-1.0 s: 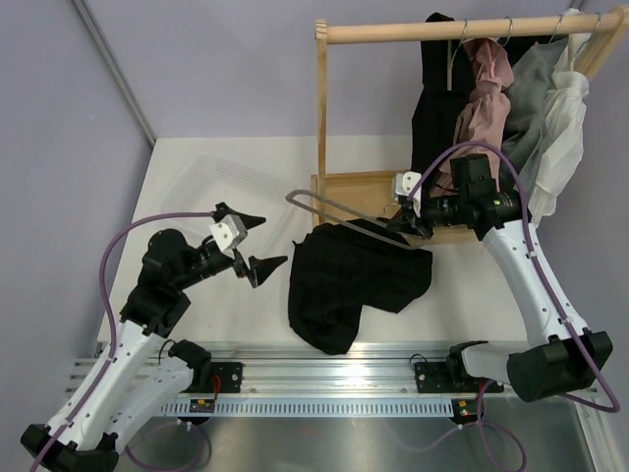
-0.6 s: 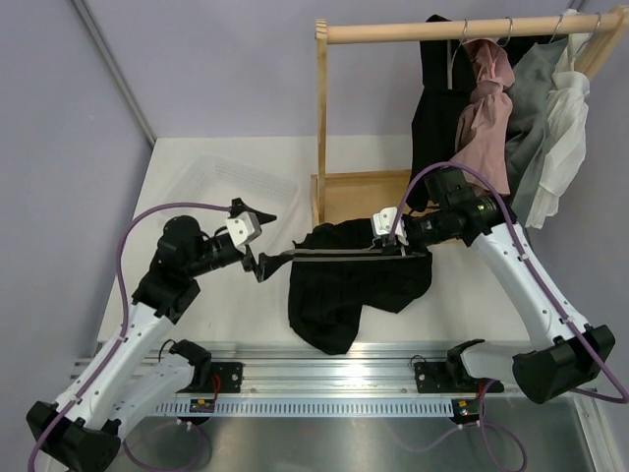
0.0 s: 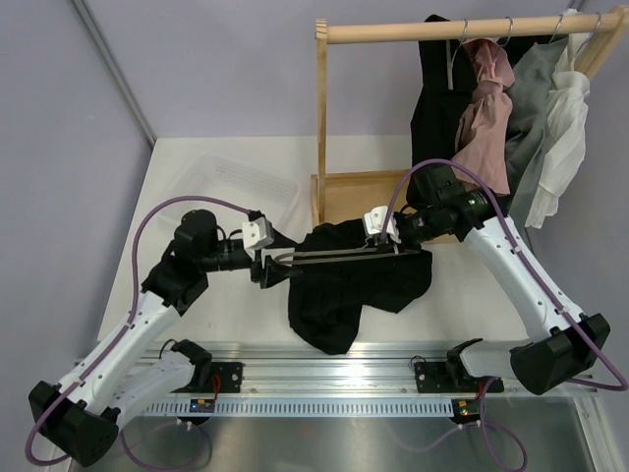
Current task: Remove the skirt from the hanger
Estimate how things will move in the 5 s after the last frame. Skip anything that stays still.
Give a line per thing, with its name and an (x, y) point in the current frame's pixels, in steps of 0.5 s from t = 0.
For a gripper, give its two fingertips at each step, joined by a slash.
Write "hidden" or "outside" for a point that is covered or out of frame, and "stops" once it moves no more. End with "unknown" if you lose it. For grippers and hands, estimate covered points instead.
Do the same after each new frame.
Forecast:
grey clothes hanger: (346, 256) (343, 256) (323, 240) (317, 195) (359, 122) (367, 75) (375, 79) (376, 88) (379, 88) (376, 88) (374, 88)
robot's left gripper: (298, 247)/(302, 270) (297, 260)/(297, 261) (279, 260)/(279, 261) (285, 217)/(286, 218) (330, 151)/(331, 151) (346, 113)/(347, 113) (354, 118)/(357, 119) (327, 131)/(368, 149) (295, 215)/(328, 229) (291, 258)/(321, 268) (311, 262)/(311, 262)
robot's right gripper: (376, 249)/(376, 249) (373, 254)/(371, 248) (387, 235)/(394, 195) (400, 246)/(418, 212) (396, 260)/(414, 228) (395, 263)/(413, 232) (396, 263)/(414, 232) (397, 263)/(414, 231) (396, 270)/(411, 236) stops

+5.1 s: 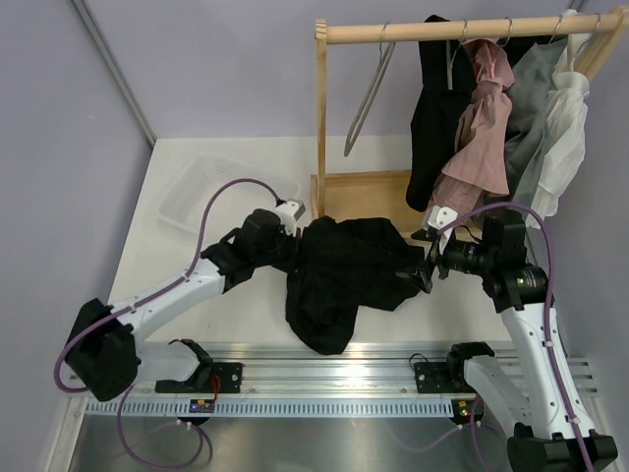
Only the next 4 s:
black skirt: (348, 278) (248, 198) (213, 159) (204, 129) (195, 176) (221, 185) (242, 194) stops
robot's left gripper: (307, 258)/(307, 258) (211, 142)/(211, 142) (180, 82)/(180, 82) (154, 34)/(154, 34) (173, 101)/(173, 101) (237, 164)/(237, 164) (237, 219)/(241, 217) (212, 196)/(242, 190) (222, 211)/(250, 228)
robot's right gripper: (397, 270)/(411, 236) (397, 271)/(412, 236) (398, 272)/(412, 237) (398, 273)/(412, 237) (397, 272)/(412, 238) (397, 272)/(412, 237) (397, 272)/(412, 237) (397, 267)/(413, 235) (414, 227)/(446, 209)

